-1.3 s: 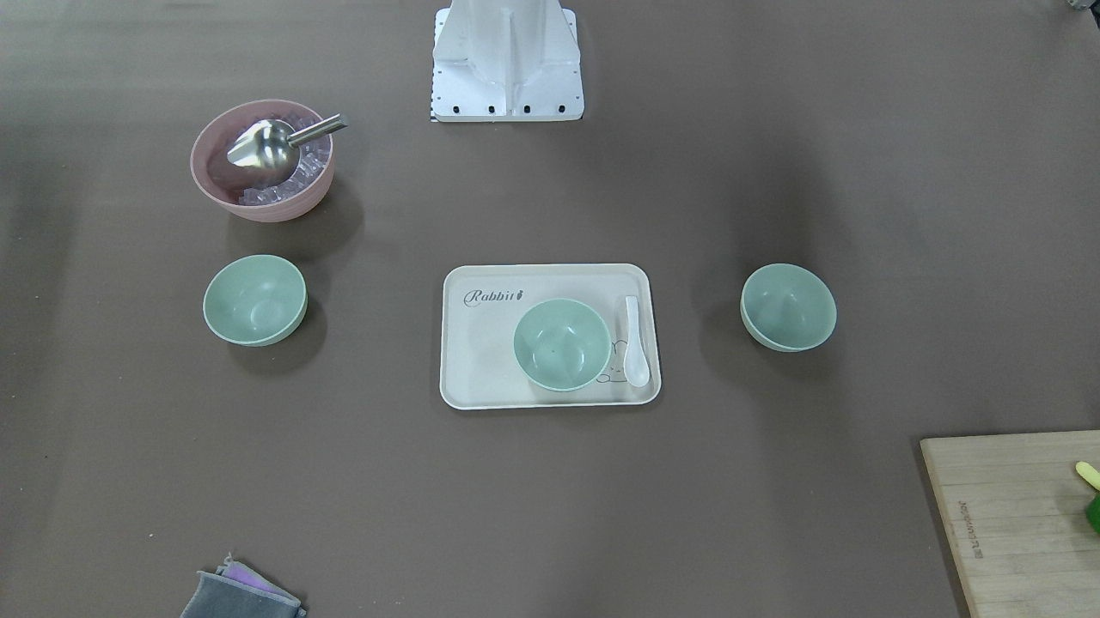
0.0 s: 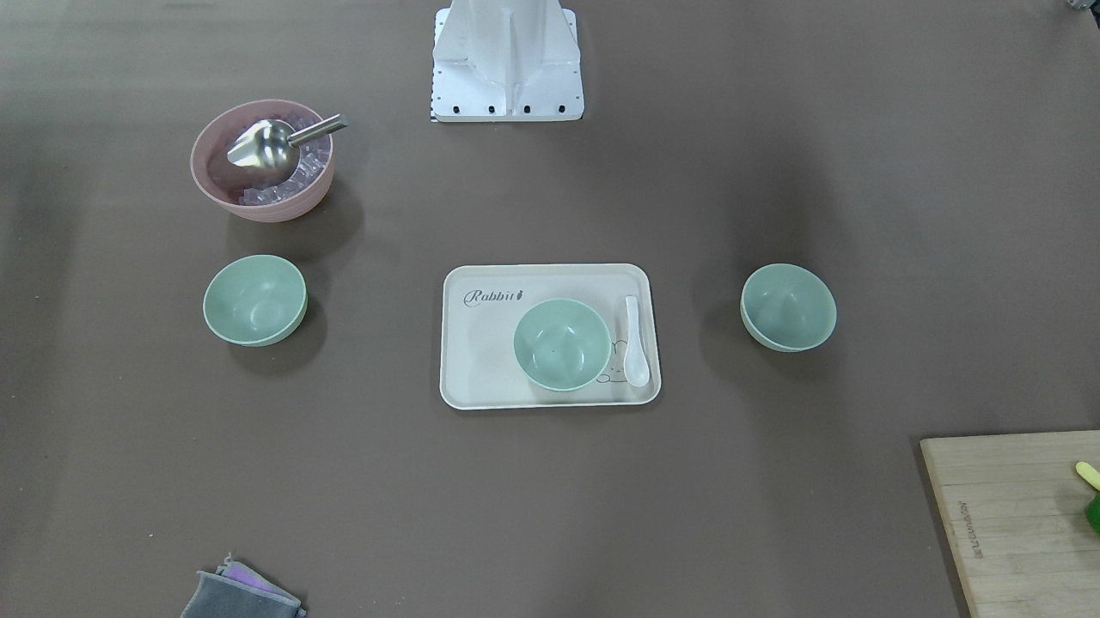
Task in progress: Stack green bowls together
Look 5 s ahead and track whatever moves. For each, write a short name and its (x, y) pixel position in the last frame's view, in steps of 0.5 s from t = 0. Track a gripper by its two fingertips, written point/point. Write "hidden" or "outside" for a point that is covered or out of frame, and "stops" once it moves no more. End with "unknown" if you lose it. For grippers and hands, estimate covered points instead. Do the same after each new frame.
robot's left gripper: outside outside outside outside outside outside outside outside outside/(1049, 300) (991, 325)/(928, 329) (892, 323)/(832, 325)
robot's right gripper: outside outside outside outside outside outside outside outside outside (82, 337)/outside (119, 339)/(37, 343)

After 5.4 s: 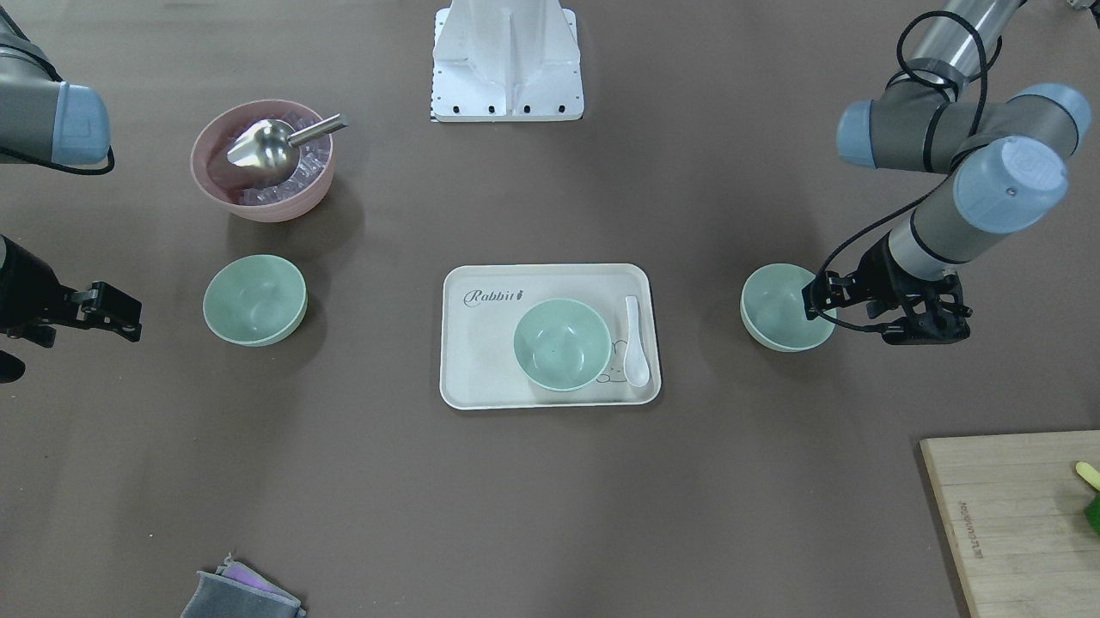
green bowl: (789, 307) (789, 307) (789, 307) (788, 307) (787, 307) (781, 305) (772, 301) (758, 304) (743, 308) stops
robot's left gripper: (865, 314)/(808, 315) (865, 309)/(815, 306) (852, 312)/(820, 310) (841, 313)/(814, 311) (834, 312)/(816, 311) (824, 309)/(822, 309) (818, 301)/(816, 301) (796, 308)/(794, 307) stops
robot's right gripper: (132, 338)/(52, 343) (149, 338)/(70, 341) (152, 337)/(73, 340) (152, 337)/(74, 340) (153, 337)/(74, 340) (153, 337)/(74, 340) (153, 337)/(74, 340) (178, 331)/(100, 336) (222, 321)/(152, 328) (236, 314)/(173, 320) (229, 315)/(189, 318)

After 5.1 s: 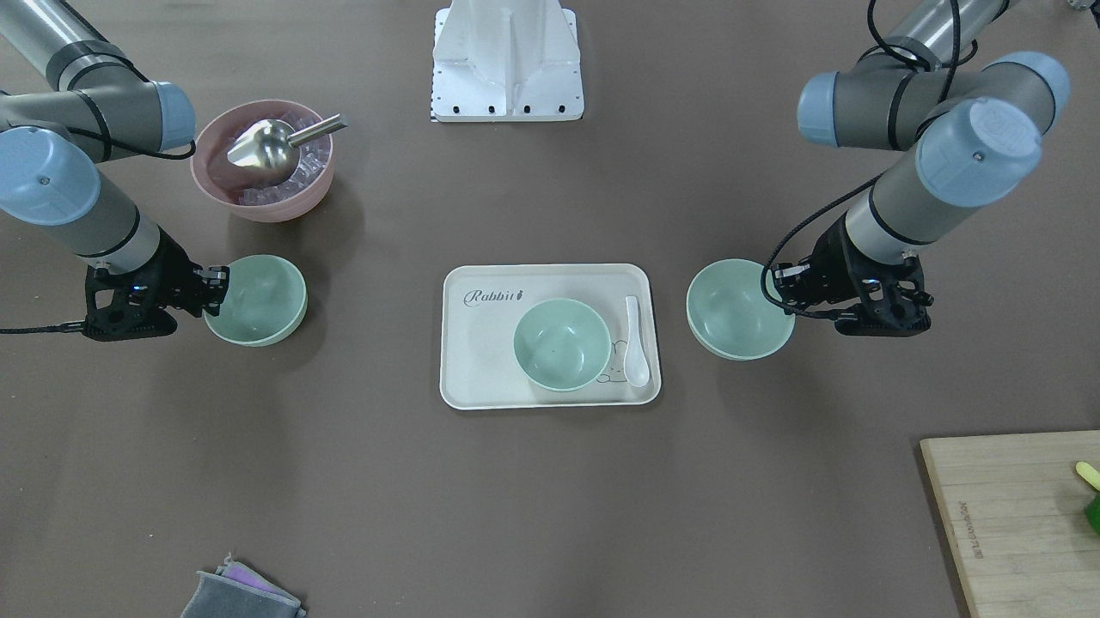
green bowl: (741, 309) (738, 311) (727, 314) (699, 315) (641, 314) (612, 323) (583, 332) (568, 336) stops
green bowl: (256, 300) (256, 305) (257, 301) (258, 302) (261, 311) (267, 312) stops
robot's left gripper: (789, 310)/(786, 310) (790, 310)/(788, 310) (786, 311)/(784, 311) (749, 310)/(747, 310) (684, 308)/(682, 308) (642, 313)/(640, 314) (622, 326)/(620, 327) (613, 330)/(611, 330) stops
robot's right gripper: (222, 316)/(197, 318) (213, 316)/(210, 317) (215, 308)/(212, 308) (210, 312)/(207, 312) (212, 319)/(209, 319) (219, 319)/(216, 319) stops

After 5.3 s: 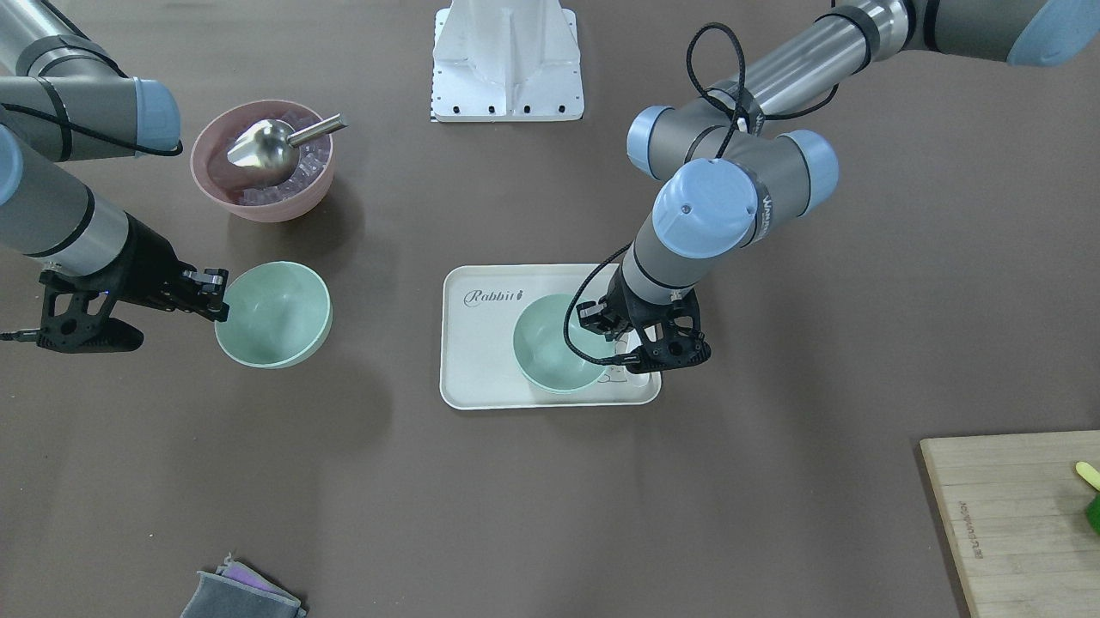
robot's left gripper: (610, 336)/(607, 336) (609, 335)/(607, 335) (610, 335)/(608, 335) (611, 335)/(608, 335) (610, 334)/(608, 335) (606, 333)/(605, 333) (608, 333)/(606, 333) (609, 333)/(606, 333) (608, 337)/(606, 338) (628, 336)/(584, 342) (650, 336)/(588, 345)

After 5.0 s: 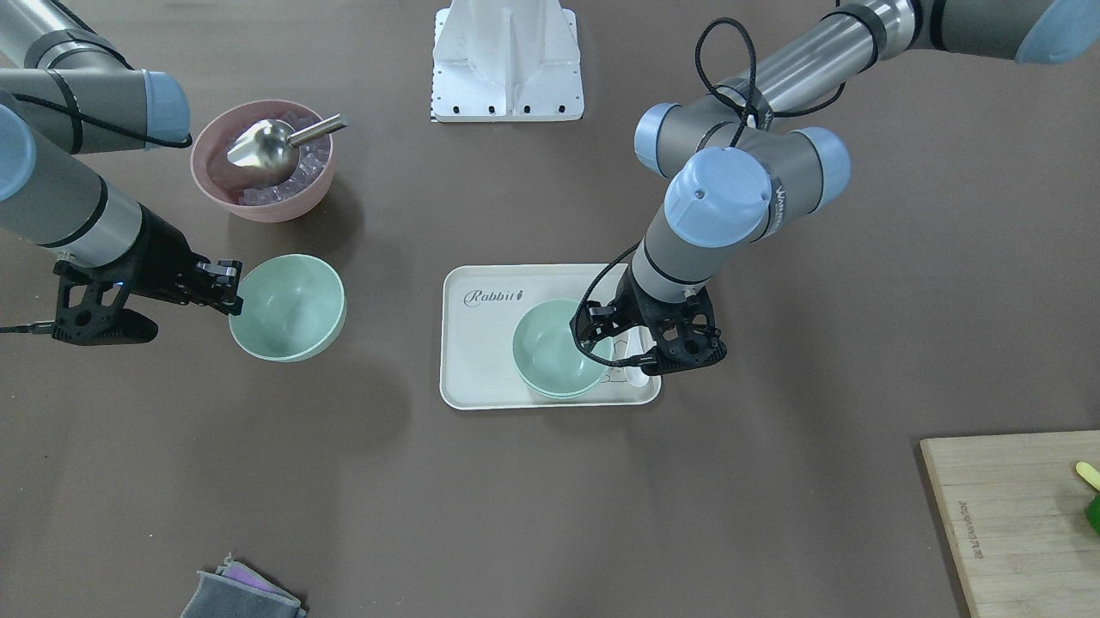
green bowl: (287, 307) (359, 307) (432, 307) (503, 307) (527, 314) (552, 320) (564, 325) (566, 330) (569, 334) stops
robot's left gripper: (649, 336)/(587, 345) (722, 326)/(660, 332) (772, 312)/(709, 316) (785, 307)/(721, 311) stops
robot's right gripper: (237, 314)/(234, 314) (285, 309)/(282, 309) (382, 298)/(379, 298) (454, 315)/(451, 315) (490, 334)/(487, 334) (509, 333)/(506, 333) (513, 338)/(510, 338) (513, 342)/(510, 342) (520, 345)/(517, 345) stops

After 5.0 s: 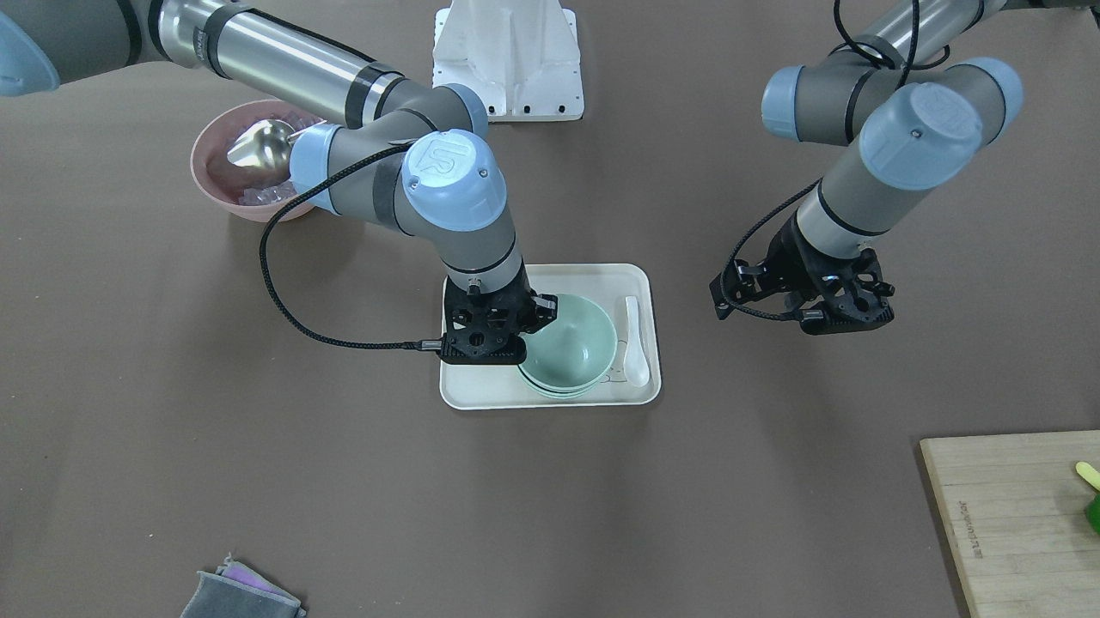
robot's left gripper: (783, 309)/(720, 314) (783, 309)/(720, 314) (783, 309)/(720, 314) (783, 310)/(721, 314) (783, 310)/(721, 314) (783, 310)/(721, 314) (784, 310)/(721, 314) (783, 310)/(721, 315) (785, 311)/(722, 316) (822, 317)/(757, 320) (971, 322)/(901, 325)
robot's right gripper: (520, 352)/(517, 352) (518, 353)/(515, 353) (517, 355)/(514, 355) (518, 354)/(515, 353) (518, 354)/(515, 354) (516, 354)/(514, 354) (516, 355)/(513, 355) (519, 355)/(511, 355) (545, 350)/(487, 350) (502, 337)/(433, 337) (356, 336)/(279, 338)

